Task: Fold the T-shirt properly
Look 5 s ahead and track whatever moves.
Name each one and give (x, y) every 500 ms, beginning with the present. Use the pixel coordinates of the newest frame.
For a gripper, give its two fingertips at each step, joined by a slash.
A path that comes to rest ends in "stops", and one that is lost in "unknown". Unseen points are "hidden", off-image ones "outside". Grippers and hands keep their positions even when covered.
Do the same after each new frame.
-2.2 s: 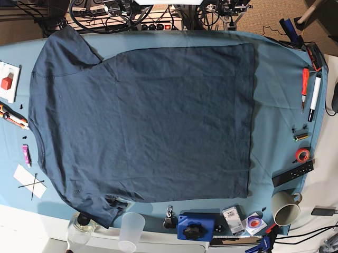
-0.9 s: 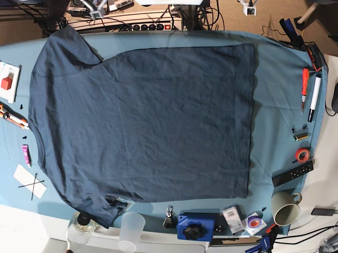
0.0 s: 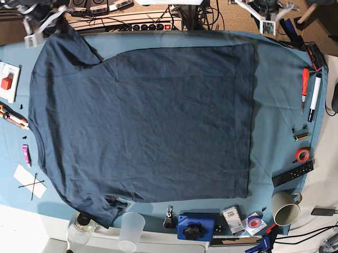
dark blue T-shirt: (139, 125) (139, 125) (139, 125) (139, 125) (139, 125) (139, 125) (139, 125) (139, 125) (139, 125) (139, 125) (144, 110)
robot's left gripper: (261, 29)/(261, 29) (265, 45)/(264, 44) (269, 44)/(260, 44) (268, 42)/(259, 42) (268, 42)/(259, 42) (269, 58)/(260, 58) (261, 60)/(253, 61) (252, 58)/(244, 59) (249, 59)/(241, 60) (241, 58)/(240, 58) (259, 44)/(259, 44)
robot's right gripper: (70, 25)/(70, 25) (43, 48)/(38, 49) (47, 44)/(34, 45) (44, 52)/(35, 49) (63, 55)/(55, 53) (76, 49)/(70, 46) (75, 48)/(68, 46) (74, 47)/(67, 45) (74, 47)/(67, 45) (69, 41)/(68, 41) (58, 30)/(57, 30)

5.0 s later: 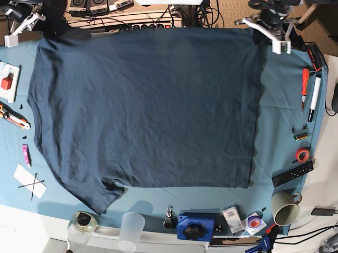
dark blue T-shirt: (144, 110) (146, 99) (146, 105) (145, 111) (146, 117) (147, 124) (147, 127) (147, 130) stops
robot's left gripper: (259, 44)/(259, 44) (265, 35)/(265, 35) (265, 52)/(265, 52) (271, 78)/(271, 78) (270, 94)/(270, 94) (265, 106)/(265, 106) (258, 117)/(258, 117) (260, 134)/(259, 134) (258, 134)/(257, 134) (258, 143)/(258, 143) (261, 145)/(247, 144)
robot's right gripper: (58, 30)/(57, 30) (60, 19)/(59, 19) (57, 41)/(57, 41) (51, 62)/(50, 62) (51, 83)/(50, 83) (61, 97)/(60, 97) (61, 111)/(60, 111) (69, 118)/(68, 118) (72, 125)/(70, 125) (70, 127)/(69, 127) (71, 130)/(65, 129)

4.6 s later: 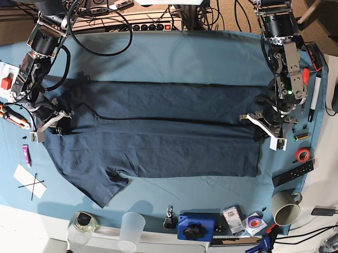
robot's left gripper: (258, 142)/(257, 142) (261, 145)/(247, 143) (262, 129)/(248, 128) (261, 92)/(244, 87) (260, 77)/(243, 72) (260, 79)/(243, 74) (272, 95)/(256, 94) (268, 102)/(256, 103) (268, 99)/(261, 101) (266, 99)/(259, 100) (258, 102)/(254, 103)
robot's right gripper: (70, 127)/(69, 127) (70, 130)/(64, 130) (41, 130)/(36, 128) (44, 104)/(37, 101) (33, 83)/(26, 79) (43, 92)/(40, 86) (55, 96)/(51, 91) (54, 95)/(51, 90) (53, 93)/(49, 88) (53, 93)/(50, 88) (54, 88)/(53, 88)

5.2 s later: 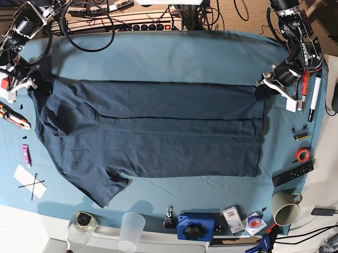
dark blue T-shirt: (146, 132) (152, 126) (153, 113) (155, 99) (155, 96) (155, 93) stops
robot's left gripper: (259, 101)/(259, 101) (270, 93)/(270, 93) (276, 73)/(275, 73) (281, 63)/(280, 63) (276, 52)/(276, 52) (280, 58)/(274, 58) (304, 82)/(297, 82) (284, 110)/(275, 108) (283, 117)/(274, 114) stops
robot's right gripper: (54, 90)/(54, 89) (52, 87)/(52, 87) (52, 67)/(51, 66) (53, 58)/(53, 58) (53, 59)/(52, 59) (52, 65)/(49, 64) (46, 73)/(43, 71) (24, 112)/(21, 110) (44, 137)/(37, 137) (66, 144)/(58, 143) (82, 129)/(76, 128)

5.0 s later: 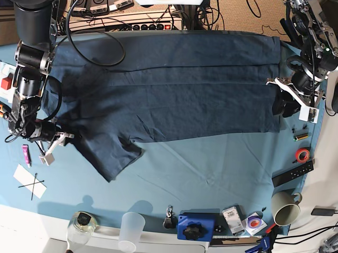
robot's left gripper: (283, 117)/(275, 115) (283, 117)/(275, 115) (283, 117)/(275, 115) (283, 117)/(275, 115) (283, 117)/(275, 116) (287, 121)/(278, 119) (280, 134)/(265, 132) (271, 129)/(259, 130) (265, 127)/(265, 127) (262, 127)/(261, 127) (263, 121)/(262, 121)
robot's right gripper: (82, 129)/(76, 128) (72, 107)/(71, 107) (62, 123)/(57, 122) (58, 143)/(51, 141) (81, 140)/(74, 138) (94, 146)/(88, 144) (93, 145)/(86, 143) (91, 143)/(89, 142) (89, 147)/(89, 147) (78, 157)/(78, 157) (68, 147)/(68, 147)

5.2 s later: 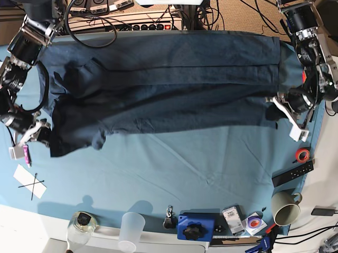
dark blue T-shirt: (152, 85) (153, 75) (151, 66) (148, 66) (148, 66) (148, 66) (152, 67) (167, 70) (165, 70) (154, 70) (146, 70)
robot's left gripper: (268, 121)/(268, 120) (276, 105)/(276, 105) (271, 85)/(270, 85) (270, 73)/(269, 73) (279, 74)/(265, 70) (283, 70)/(269, 70) (268, 66)/(266, 66) (286, 83)/(284, 83) (277, 88)/(275, 88) (240, 78)/(238, 77) (186, 81)/(184, 79)
robot's right gripper: (61, 141)/(61, 141) (60, 116)/(60, 117) (51, 93)/(51, 93) (57, 74)/(57, 74) (62, 73)/(57, 73) (62, 73)/(57, 73) (62, 73)/(57, 73) (60, 85)/(55, 85) stops

